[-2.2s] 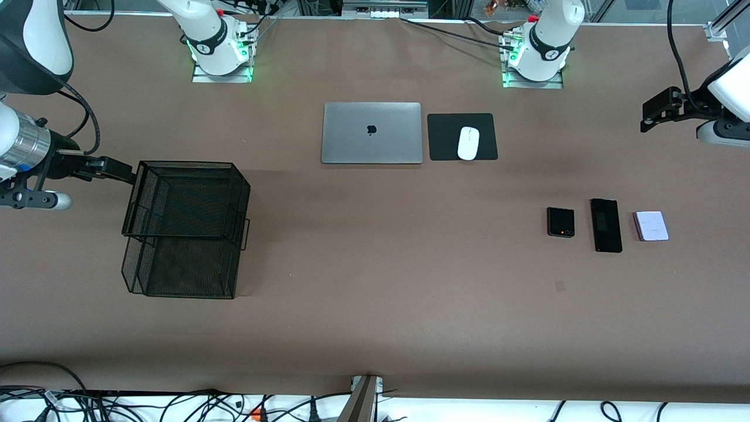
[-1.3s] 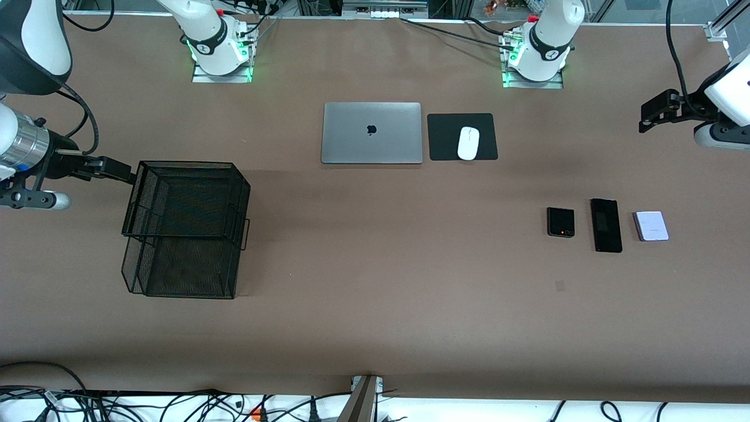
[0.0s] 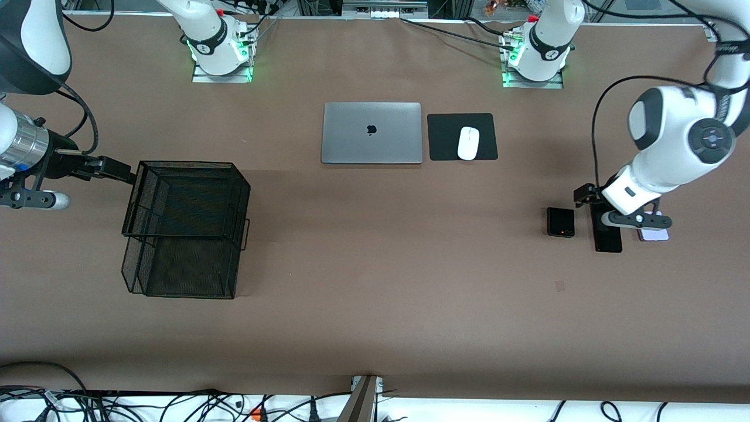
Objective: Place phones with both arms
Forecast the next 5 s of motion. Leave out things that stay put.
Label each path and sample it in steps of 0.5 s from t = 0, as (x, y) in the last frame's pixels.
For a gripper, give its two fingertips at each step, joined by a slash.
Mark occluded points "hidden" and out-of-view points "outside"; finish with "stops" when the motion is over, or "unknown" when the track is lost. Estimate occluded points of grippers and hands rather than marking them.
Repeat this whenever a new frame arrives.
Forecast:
robot's left gripper: (578, 204)/(614, 208) (562, 218)/(594, 221) (553, 224)/(584, 227) (548, 222)/(578, 224) (548, 225)/(573, 226) (548, 227)/(572, 227) (525, 237)/(552, 236) (448, 236)/(474, 233) (387, 228)/(413, 226) (356, 224)/(381, 223) (357, 227)/(383, 225)
robot's right gripper: (92, 177)/(131, 180) (92, 177)/(131, 180) (92, 177)/(131, 180) (92, 177)/(131, 180) (92, 177)/(131, 180) (92, 177)/(131, 180) (92, 177)/(131, 180) (91, 177)/(131, 180) (68, 174)/(107, 181) (60, 174)/(100, 181) (60, 174)/(100, 181)

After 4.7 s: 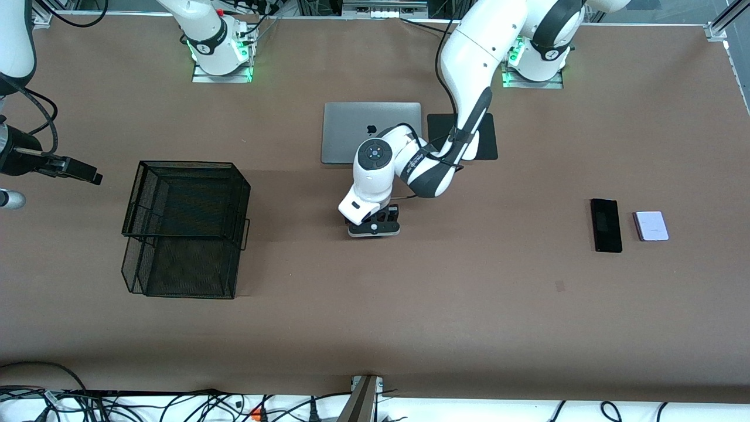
robot's left gripper: (357, 226)/(382, 224) (354, 230)/(385, 228) (405, 238)/(439, 233) (466, 216)/(500, 217) (536, 219)/(571, 224) (589, 218)/(624, 224) (605, 220)/(639, 222) (593, 224)/(624, 224) (591, 223)/(621, 225) (588, 226)/(617, 228) (585, 225)/(614, 230)
robot's right gripper: (59, 174)/(99, 181) (61, 174)/(100, 182) (75, 174)/(115, 179) (193, 190)/(232, 192) (305, 221)/(340, 222) (352, 222)/(384, 220) (354, 225)/(384, 221) (356, 226)/(386, 222) (356, 229)/(384, 225) (347, 238)/(372, 236) (227, 228)/(261, 232)

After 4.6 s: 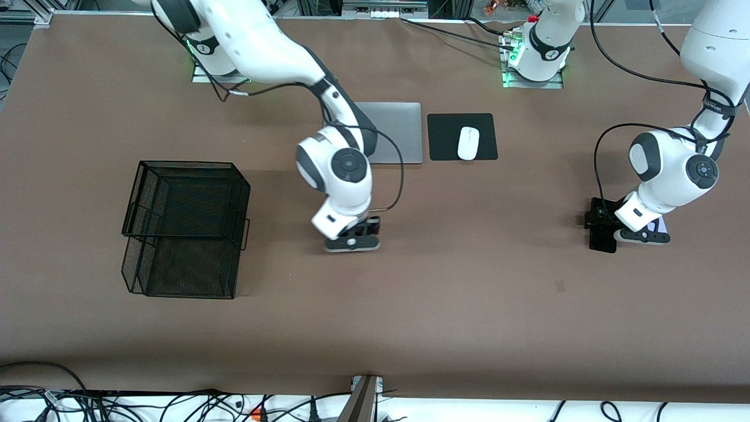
long black smartphone: (604, 225) (604, 225) (604, 226) (601, 227) (584, 232) (558, 238) (483, 237) (414, 230) (396, 229) (381, 227) (381, 229)
robot's left gripper: (587, 226)/(616, 229) (585, 225)/(615, 231) (590, 227)/(615, 232) (591, 227)/(616, 232) (593, 233)/(619, 238) (542, 242)/(568, 243) (472, 243)/(497, 240) (399, 233)/(425, 232) (370, 226)/(395, 226) (367, 230)/(393, 229) (372, 234)/(403, 231)
robot's right gripper: (338, 239)/(365, 238) (206, 223)/(240, 228) (129, 197)/(161, 200) (148, 197)/(176, 200) (145, 201)/(172, 203) (145, 202)/(174, 204) (139, 204)/(173, 207) (128, 206)/(164, 208) (121, 208)/(158, 209) stops

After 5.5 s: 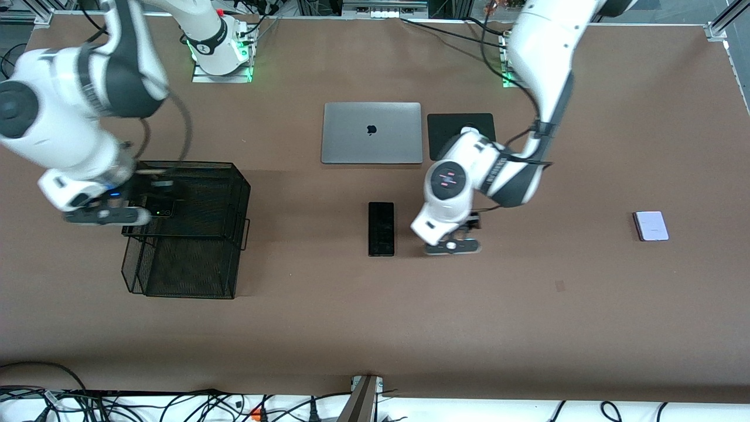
long black smartphone: (381, 229) (381, 229) (381, 229) (381, 229) (381, 229) (378, 230) (349, 238) (272, 231) (218, 207) (196, 199) (195, 202)
robot's left gripper: (432, 231)/(465, 229) (503, 228)/(537, 230) (586, 231)/(623, 235) (648, 226)/(686, 229) (657, 222)/(692, 222) (647, 226)/(679, 225) (642, 228)/(674, 227) (638, 228)/(668, 227) stops
robot's right gripper: (142, 201)/(182, 202) (284, 202)/(321, 203) (357, 223)/(389, 222) (364, 228)/(394, 226) (365, 227)/(395, 223) (369, 227)/(394, 224) (341, 237)/(367, 235) (236, 235)/(269, 234) (172, 212)/(205, 209) (178, 191)/(207, 188) (169, 201)/(198, 200)

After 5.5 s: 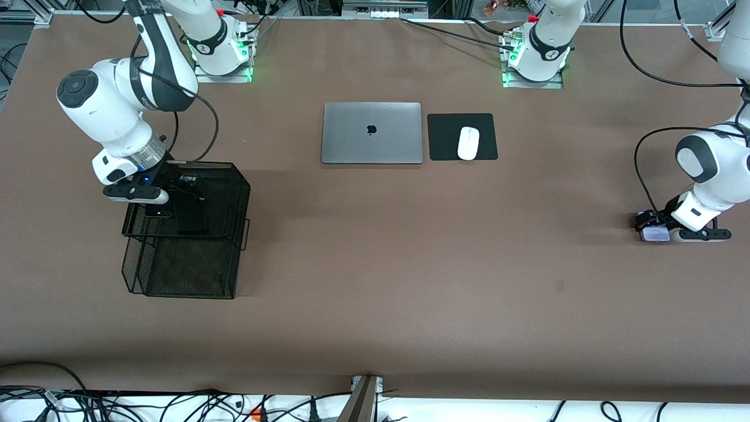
lilac folded phone: (653, 226) (616, 229) (579, 231) (533, 232) (466, 224) hidden hidden (364, 215) stops
robot's left gripper: (638, 229)/(664, 229) (632, 231)/(657, 230) (594, 239)/(620, 238) (519, 233)/(546, 232) (431, 222)/(458, 220) (381, 224)/(407, 220) (357, 216)/(382, 213) (352, 216)/(377, 214) (358, 238)/(391, 231) (416, 236)/(450, 228) (514, 225)/(553, 217)
robot's right gripper: (178, 202)/(203, 204) (187, 203)/(210, 206) (179, 207)/(210, 211) (149, 193)/(184, 196) (82, 181)/(122, 187) (89, 187)/(129, 193) (90, 188)/(130, 194) (90, 188)/(130, 194) (91, 187)/(131, 193) (179, 187)/(218, 187) (311, 210)/(347, 207)

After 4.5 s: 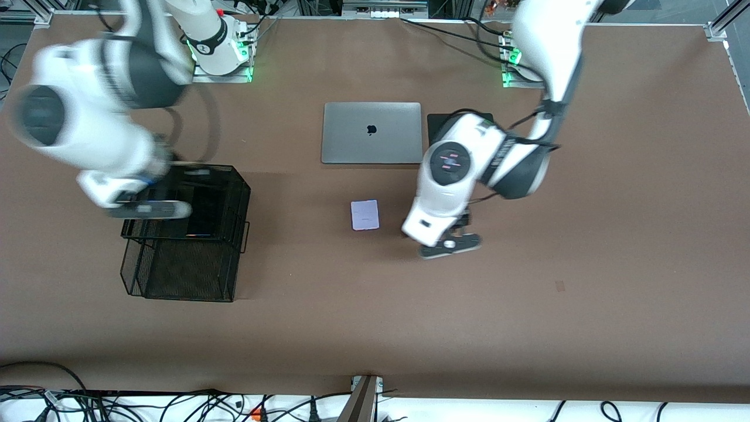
lilac folded phone: (364, 215) (364, 215) hidden hidden hidden hidden hidden hidden (184, 245) (151, 256) (168, 263)
robot's left gripper: (415, 236)/(449, 228) (512, 225)/(552, 217) (601, 196)/(648, 192) (629, 168)/(678, 167) (631, 165)/(680, 164) (628, 166)/(677, 165) (634, 171)/(685, 169) (634, 173)/(685, 172) (635, 174)/(685, 172) (634, 174)/(684, 172) (626, 178)/(675, 174)
robot's right gripper: (178, 187)/(217, 187) (311, 210)/(346, 207) (348, 226)/(378, 222) (353, 222)/(382, 217) (352, 221)/(381, 216) (348, 222)/(377, 217) (350, 223)/(375, 218) (301, 240)/(330, 240) (175, 246)/(211, 249) (129, 258)/(163, 261) (155, 264)/(184, 266)

